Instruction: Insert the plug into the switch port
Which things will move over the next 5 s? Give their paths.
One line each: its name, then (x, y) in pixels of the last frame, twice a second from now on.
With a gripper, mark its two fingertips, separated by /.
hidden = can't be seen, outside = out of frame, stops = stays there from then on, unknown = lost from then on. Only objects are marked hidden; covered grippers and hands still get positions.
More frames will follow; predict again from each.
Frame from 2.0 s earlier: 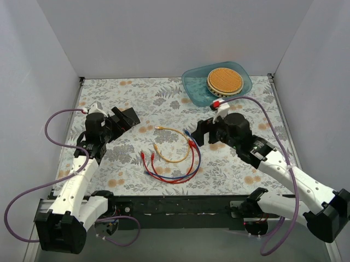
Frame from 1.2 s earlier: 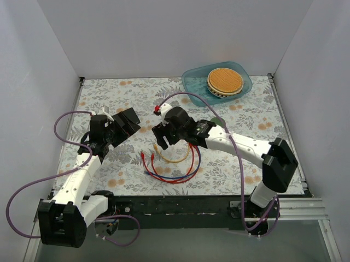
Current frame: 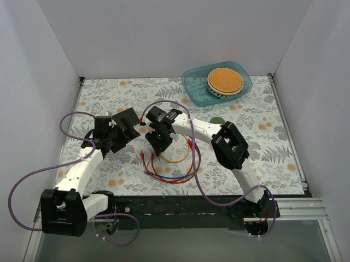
yellow network cable: (172, 145) (172, 145) (173, 145) (172, 139) (170, 144) (164, 145) (164, 145) (164, 144) (164, 143) (167, 140) (174, 135)
robot's left gripper: (125, 145)/(139, 134) (124, 145)/(138, 134) (124, 144)/(138, 133) (127, 135)/(141, 127) (135, 130)/(146, 125) (145, 130)/(150, 128) (154, 132)/(156, 132) (154, 131)/(155, 130) (152, 129)/(154, 128) (136, 125)/(149, 116) (143, 125)/(152, 119)
robot's right gripper: (158, 155)/(162, 151) (161, 159)/(163, 157) (163, 157)/(163, 157) (161, 147)/(161, 147) (161, 154)/(161, 154) (156, 152)/(156, 152) (156, 152)/(156, 152) (150, 143)/(155, 136) (149, 140)/(150, 140) (160, 140)/(160, 140) (163, 136)/(163, 136)

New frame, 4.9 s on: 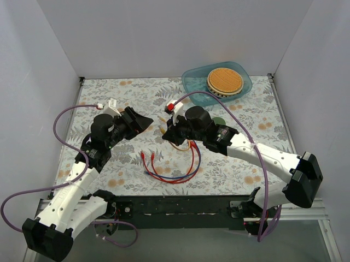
yellow network cable: (174, 134) (174, 139) (177, 143) (169, 147) (167, 148) (168, 141) (169, 136) (171, 135) stops
robot's left gripper: (142, 126)/(152, 119) (149, 124)/(159, 121) (156, 124)/(164, 129) (164, 128)/(168, 134) (174, 136)/(175, 138) (171, 126)/(171, 126) (168, 118)/(169, 118) stops
robot's right gripper: (163, 136)/(163, 136) (164, 140)/(164, 140) (172, 141)/(172, 141) (173, 147)/(173, 147) (172, 145)/(172, 145) (173, 144)/(174, 130) (172, 132)/(179, 120) (172, 128)/(179, 118) (170, 125)/(175, 119) (170, 125)/(173, 120) (169, 125)/(172, 120)

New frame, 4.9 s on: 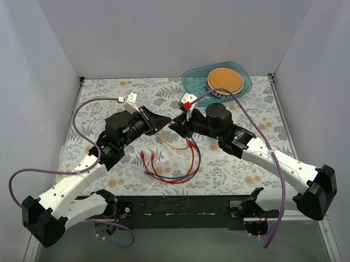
yellow network cable: (173, 136) (173, 136) (174, 137) (174, 138) (173, 139) (174, 139) (174, 139) (174, 140) (175, 142) (178, 146) (168, 151)
black network switch: (123, 121) (123, 121) (123, 121) (123, 121) (123, 121) (123, 121) (128, 121) (143, 123) (156, 126) stops
robot's left gripper: (169, 118)/(170, 118) (169, 118)/(170, 118) (162, 121)/(173, 116) (133, 117)/(147, 106) (109, 125)/(120, 112) (101, 123)/(112, 110) (107, 120)/(118, 109) (127, 121)/(139, 113) (136, 134)/(148, 125) (129, 132)/(142, 123) (130, 121)/(143, 112)
robot's right gripper: (169, 125)/(172, 120) (171, 123)/(171, 122) (170, 122)/(170, 122) (169, 124)/(169, 124) (168, 125)/(168, 125) (168, 125)/(168, 125) (169, 126)/(169, 126) (169, 127)/(169, 127) (170, 130)/(170, 130) (173, 136)/(173, 136) (170, 143)/(170, 143)

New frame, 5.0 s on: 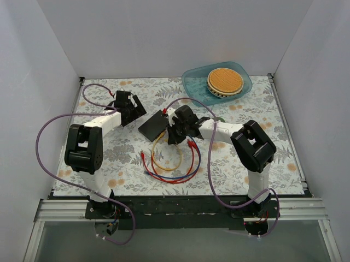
yellow network cable: (167, 151) (167, 151) (170, 134) (155, 143) (155, 155) (159, 157) stops
robot's left gripper: (130, 121)/(144, 113) (131, 122)/(145, 114) (131, 122)/(145, 115) (128, 123)/(142, 115) (129, 123)/(142, 115) (136, 121)/(149, 114) (141, 124)/(154, 117) (143, 130)/(156, 123) (146, 132)/(158, 125) stops
robot's right gripper: (169, 142)/(169, 142) (170, 142)/(170, 142) (165, 120)/(165, 120) (148, 127)/(148, 127) (158, 144)/(158, 144) (168, 145)/(168, 145) (170, 145)/(170, 145) stops

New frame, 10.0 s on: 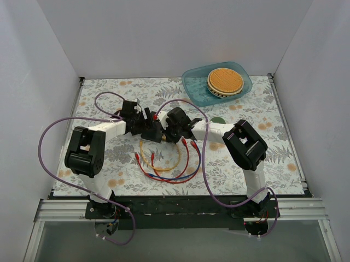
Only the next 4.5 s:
black network switch: (156, 127) (161, 129) stops
blue network cable: (176, 157) (176, 157) (176, 157) (176, 157) (176, 157) (176, 157) (175, 157) (177, 159) (180, 161) (181, 163)
robot's left gripper: (145, 132)/(157, 127) (149, 131)/(162, 126) (143, 123)/(159, 116) (141, 123)/(156, 115) (143, 130)/(158, 121) (143, 130)/(158, 121) (143, 130)/(158, 121) (145, 131)/(159, 122) (160, 127)/(170, 123) (171, 129)/(177, 127)
robot's right gripper: (167, 140)/(167, 140) (165, 142)/(168, 138) (167, 139)/(175, 128) (182, 138)/(189, 132) (184, 142)/(189, 139) (184, 145)/(187, 142) (186, 140)/(186, 140) (191, 110)/(191, 110) (183, 133)/(183, 133) (181, 134)/(181, 134)

